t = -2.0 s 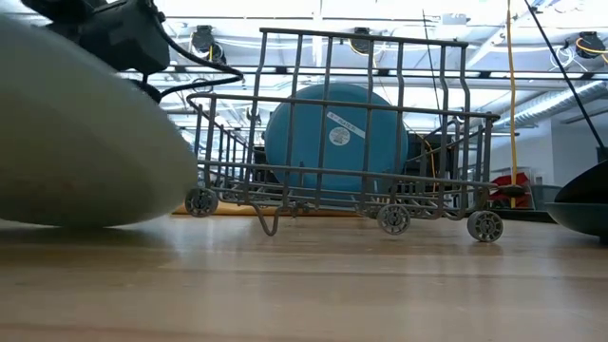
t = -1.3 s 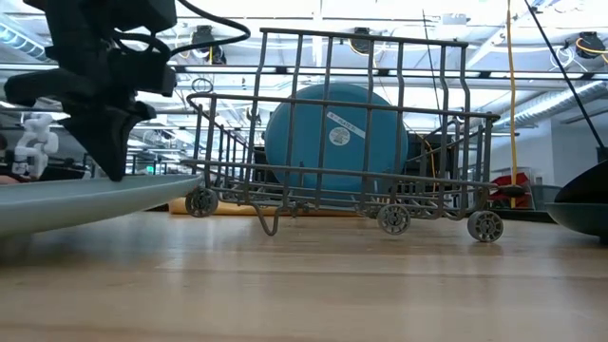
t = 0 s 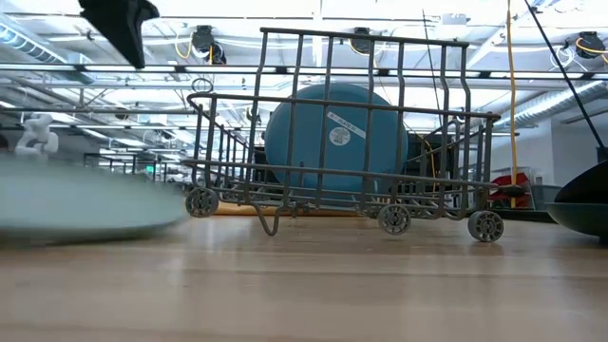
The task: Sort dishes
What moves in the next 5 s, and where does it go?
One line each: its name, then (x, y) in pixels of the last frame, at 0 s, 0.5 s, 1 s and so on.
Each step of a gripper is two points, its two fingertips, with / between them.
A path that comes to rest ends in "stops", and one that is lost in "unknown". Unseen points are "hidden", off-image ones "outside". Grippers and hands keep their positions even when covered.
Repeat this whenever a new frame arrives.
pale green plate: (38, 199) (32, 215) (30, 220) (29, 215) (35, 197) (36, 203) (32, 218) (30, 224) (28, 217) (25, 205) (21, 192)
robot's left gripper: (142, 69)/(142, 69) (88, 104)/(77, 98) outside outside outside outside outside outside outside outside outside
robot's right gripper: outside outside outside outside outside outside outside outside outside outside (138, 45)/(123, 40)

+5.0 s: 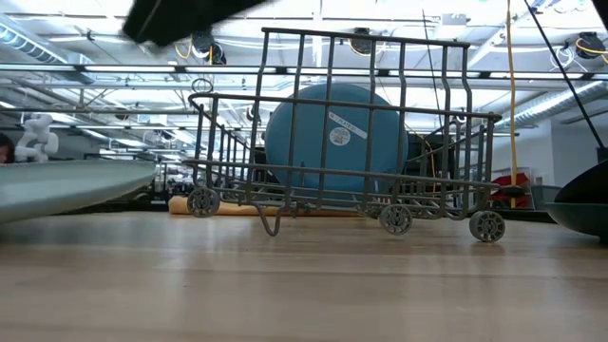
pale green plate: (21, 192) (13, 192) (8, 180) (6, 170) (19, 75) (160, 7) (308, 8) (324, 54) (328, 83) (333, 87) (335, 78)
robot's left gripper: outside outside outside outside outside outside outside outside outside (267, 5)/outside (273, 28)/(264, 18)
robot's right gripper: (138, 45)/(123, 40) (55, 228)/(50, 174) (70, 212)/(67, 180) (35, 201)/(35, 200) outside outside outside outside (365, 33)/(364, 33) (365, 26)/(365, 26) (371, 9)/(371, 10)

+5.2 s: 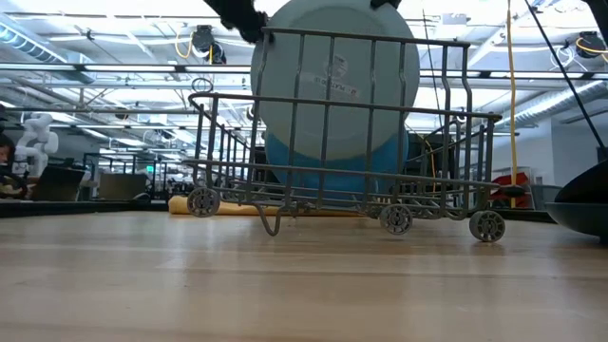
pale green plate: (335, 74) (337, 73) (343, 91) (346, 98) (344, 99) (340, 120) (337, 142) (339, 148) stops
robot's left gripper: (280, 51)/(273, 42) (281, 49)/(280, 49) (290, 61)/(290, 61) (295, 54)/(294, 54) (295, 76)/(295, 76) (294, 106)/(293, 102) (291, 94)/(287, 85) (273, 43)/(274, 32) (284, 29)/(282, 11) (292, 54)/(291, 33) (299, 31)/(295, 6)
robot's right gripper: (371, 7)/(371, 8) (372, 8)/(370, 12) outside/(365, 7) outside outside outside outside outside outside/(429, 4) outside/(557, 29) outside

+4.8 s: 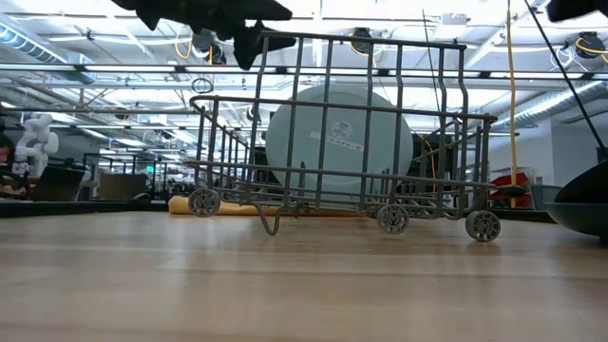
black plate: (600, 188) (600, 188) (600, 188) (599, 178) (574, 111) (488, 13) (396, 0) (353, 0) (338, 0) (329, 1) (324, 44)
robot's left gripper: (295, 42)/(291, 17) (300, 26)/outside (300, 22)/outside (300, 22)/outside (300, 22)/outside (300, 23)/outside outside outside outside outside (281, 4)/(280, 3)

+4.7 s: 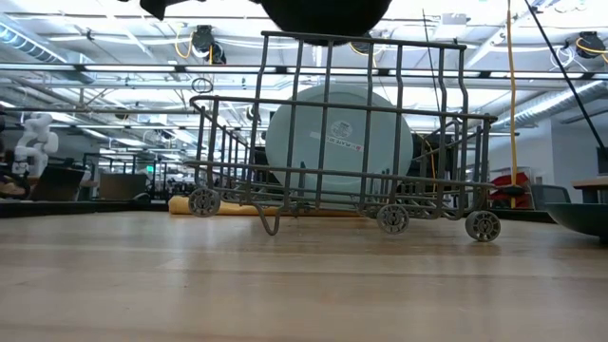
black plate: (326, 2) (323, 72) (327, 99) (332, 107) (331, 125) (328, 130) (325, 127) (321, 121) (319, 112) (322, 92) (340, 92)
gray wire dish rack: (341, 145) (341, 145) (341, 145) (337, 147) (332, 149) (327, 150) stops
robot's left gripper: outside (291, 62)/(290, 62) (286, 33)/(285, 32) (296, 76)/(295, 75) (303, 84)/(299, 79) (309, 90)/(306, 85) (297, 67)/(292, 62) (294, 61)/(289, 56) (295, 60)/(289, 56) (294, 44)/(288, 40) (276, 17)/(270, 13)
robot's right gripper: outside outside outside outside outside outside (358, 17)/(355, 29) (345, 32)/(344, 48) (340, 71)/(339, 81) (353, 70)/(353, 71) (377, 55)/(376, 56)

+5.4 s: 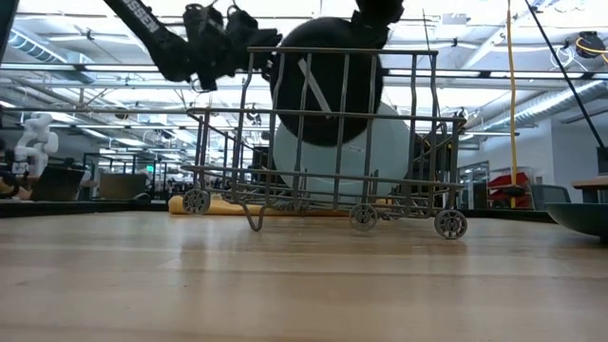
black plate: (327, 82) (336, 5) (366, 5) (351, 32) (351, 48) (350, 59) (350, 74) (347, 89) (347, 116) (349, 124) (349, 131)
robot's left gripper: (280, 33)/(275, 29) outside (263, 15)/(259, 9) (287, 45)/(278, 33) (298, 59)/(287, 43) (296, 56)/(294, 52) (300, 65)/(298, 63) (297, 69)/(296, 68) (295, 100)/(294, 99) (301, 101)/(300, 100) (301, 111)/(300, 107)
robot's right gripper: (351, 51)/(350, 51) outside outside (396, 11)/(396, 12) (393, 30)/(392, 31) (391, 45)/(390, 46) (378, 54)/(374, 61) (380, 45)/(369, 63) (373, 65)/(367, 82) (366, 76)/(365, 89) (364, 79)/(365, 93)

